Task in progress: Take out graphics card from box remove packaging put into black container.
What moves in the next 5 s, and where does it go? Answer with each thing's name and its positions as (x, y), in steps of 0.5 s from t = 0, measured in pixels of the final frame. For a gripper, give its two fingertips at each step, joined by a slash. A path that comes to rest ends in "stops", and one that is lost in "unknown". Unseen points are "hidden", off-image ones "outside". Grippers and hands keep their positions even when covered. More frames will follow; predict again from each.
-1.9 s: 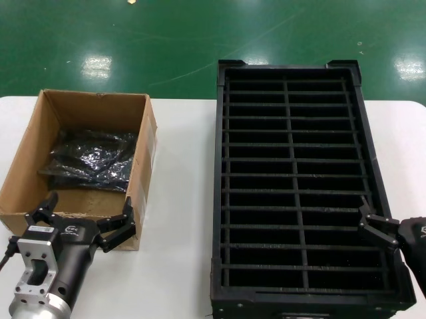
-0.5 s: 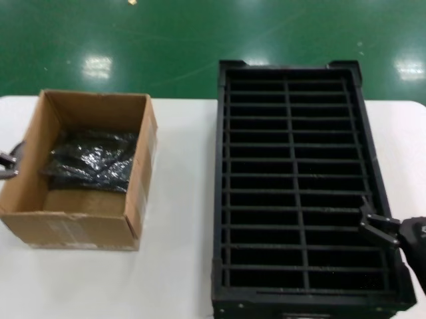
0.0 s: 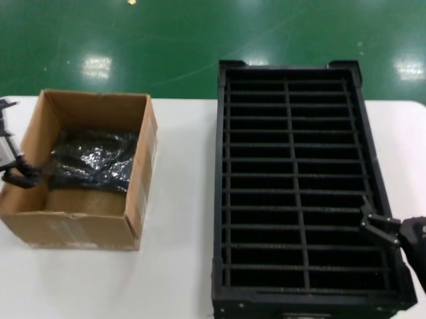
graphics card: (93, 159) (93, 159) (93, 159) (93, 159) (93, 159) (93, 159) (93, 159) (97, 157) (85, 114) (85, 83) (96, 82)
translucent anti-static bag: (91, 158) (91, 158) (91, 158) (91, 158) (92, 158) (94, 158) (94, 158) (98, 156) (90, 108) (95, 77) (106, 76)
robot's left gripper: (9, 104)/(41, 162) (64, 120)/(72, 177) (79, 133)/(74, 188) (71, 120)/(69, 173) (84, 128)/(83, 174) (87, 138)/(87, 163) (91, 162)/(91, 171) (88, 152)/(88, 155) (62, 103)/(64, 106) (58, 62)/(60, 65) (70, 67)/(72, 71)
robot's right gripper: (365, 198)/outside (365, 198)/outside (365, 198)/outside (365, 198)/outside (365, 198)/outside (365, 198)/outside (365, 198)/outside (365, 198)/outside (365, 198)/outside (365, 198)/outside (304, 159)/(369, 136)

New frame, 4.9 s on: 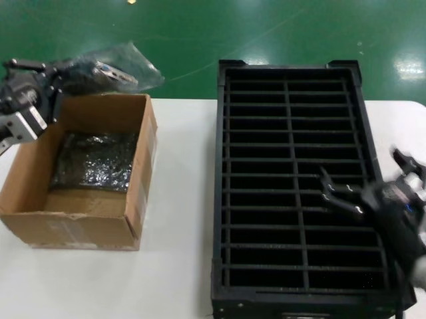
graphics card: (94, 78) (104, 96) (114, 113) (121, 127) (116, 129) (130, 132) (132, 134) (130, 138) (127, 139) stops
translucent anti-static bag: (104, 72) (114, 91) (124, 110) (131, 126) (125, 128) (136, 132) (136, 134) (135, 139) (132, 139) stops
robot's left gripper: (66, 61)/(68, 65) (85, 92)/(87, 95) (95, 99)/(96, 102) (101, 106)/(102, 109) (97, 108)/(98, 112) (111, 111)/(112, 114) (122, 114)/(123, 117) (122, 118)/(123, 122) (126, 126)/(127, 130) (117, 128)/(117, 131) (117, 122)/(118, 126)
robot's right gripper: (326, 171)/(394, 153) (217, 143)/(275, 111) (168, 158)/(214, 125) (157, 146)/(189, 121) (164, 134)/(175, 124) (156, 134)/(160, 131) (154, 137)/(157, 134) (153, 145)/(163, 134) (148, 142)/(157, 131) (160, 133)/(165, 128) (153, 146)/(159, 139)

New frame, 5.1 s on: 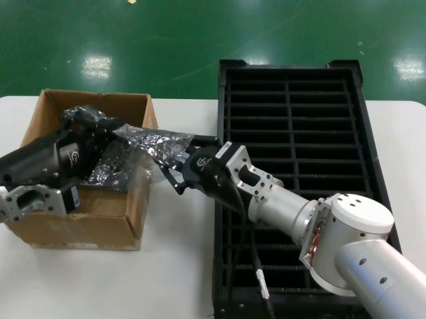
graphics card: (124, 138) (122, 138) (122, 138) (121, 138) (122, 138) (122, 138) (124, 139) (126, 139) (147, 129) (182, 111) (216, 92)
translucent anti-static bag: (130, 139) (129, 136) (130, 139) (130, 140) (129, 139) (129, 138) (131, 137) (131, 138) (138, 131) (152, 119) (166, 106)
robot's left gripper: (117, 122)/(118, 126) (116, 126)/(116, 129) (118, 126)/(118, 129) (117, 127)/(117, 131) (113, 126)/(114, 129) (119, 126)/(119, 130) (122, 129)/(123, 133) (124, 127)/(124, 131) (118, 126)/(119, 129) (117, 113)/(117, 117) (130, 107)/(131, 110)
robot's right gripper: (151, 145)/(160, 137) (149, 139)/(167, 122) (142, 140)/(159, 123) (143, 132)/(150, 125) (149, 132)/(154, 127) (148, 134)/(158, 125) (151, 127)/(163, 116) (150, 131)/(155, 126) (176, 106)/(181, 101) (226, 79)/(232, 74) (250, 77)/(256, 71)

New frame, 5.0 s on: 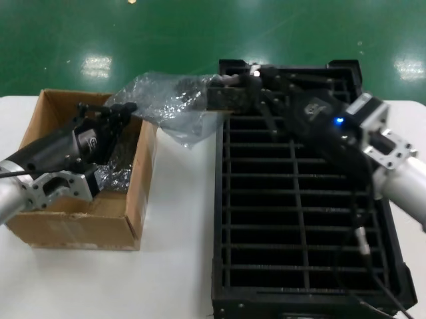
graphics card: (216, 92) (288, 84) (317, 80) (320, 82) (331, 86) (321, 87) (321, 87) (290, 87) (240, 87) (264, 105) (289, 123)
translucent anti-static bag: (166, 106) (160, 48) (140, 43) (150, 61) (173, 100) (176, 136) (186, 150) (188, 160) (183, 168) stops
robot's left gripper: (130, 107)/(131, 110) (127, 77)/(130, 81) (119, 61)/(123, 62) (144, 96)/(147, 96) (164, 132)/(167, 132) (167, 167)/(170, 167) (173, 180)/(177, 180) (162, 171)/(175, 172) (140, 132)/(178, 149) (90, 113)/(152, 142) (63, 107)/(136, 138)
robot's right gripper: (250, 77)/(256, 71) (340, 64)/(348, 59) (358, 62)/(366, 57) (361, 67)/(369, 62) (373, 73)/(382, 69) (361, 73)/(370, 69) (359, 73)/(368, 69) (351, 72)/(359, 68) (268, 69)/(274, 62) (290, 106)/(295, 99) (302, 111)/(305, 103)

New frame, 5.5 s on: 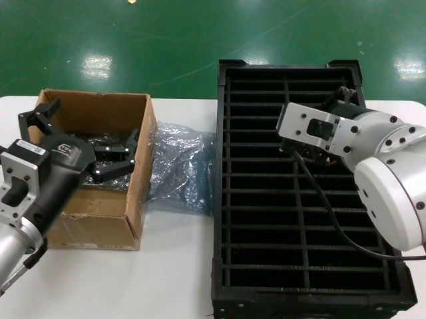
graphics card: (314, 141) (315, 145) (316, 149) (317, 153) (321, 156) (324, 158) (320, 159) (323, 163) (323, 170) (320, 172) (320, 172)
robot's left gripper: (59, 101)/(134, 132) (58, 99)/(134, 130) (53, 98)/(130, 128) (51, 98)/(127, 128) (53, 96)/(129, 127) (56, 94)/(131, 125) (51, 94)/(127, 123) (45, 94)/(121, 121) (55, 85)/(130, 114) (62, 82)/(137, 111) (63, 46)/(145, 77)
robot's right gripper: (308, 122)/(310, 115) (311, 128)/(314, 121) (305, 138)/(307, 131) (304, 141)/(305, 134) (297, 155)/(297, 147) (311, 152)/(311, 145) (299, 146)/(299, 138) (306, 150)/(306, 143) (313, 155)/(313, 148) (310, 145)/(311, 124) (314, 51)/(337, 9)

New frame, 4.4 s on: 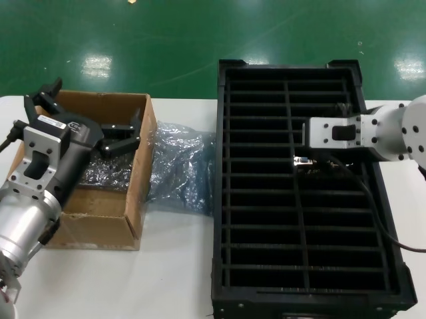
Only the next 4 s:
graphics card: (320, 172) (320, 172) (320, 172) (320, 172) (320, 172) (320, 172) (320, 172) (324, 185) (324, 185)
black slotted container: (301, 186) (301, 186) (301, 186) (301, 186) (301, 186) (301, 186) (301, 186) (298, 196) (298, 196)
robot's left gripper: (61, 82)/(135, 111) (66, 63)/(144, 93) outside/(148, 22) (56, 31)/(143, 56) (58, 74)/(139, 93) (58, 116)/(135, 129) (57, 157)/(131, 166) (56, 193)/(127, 198) (56, 194)/(127, 199)
robot's right gripper: (311, 152)/(311, 134) (310, 71)/(325, 33) (316, 45)/outside (299, 79)/(354, 21) (298, 107)/(359, 59) (312, 133)/(380, 98) (339, 164)/(411, 144) (367, 198)/outside (368, 199)/outside

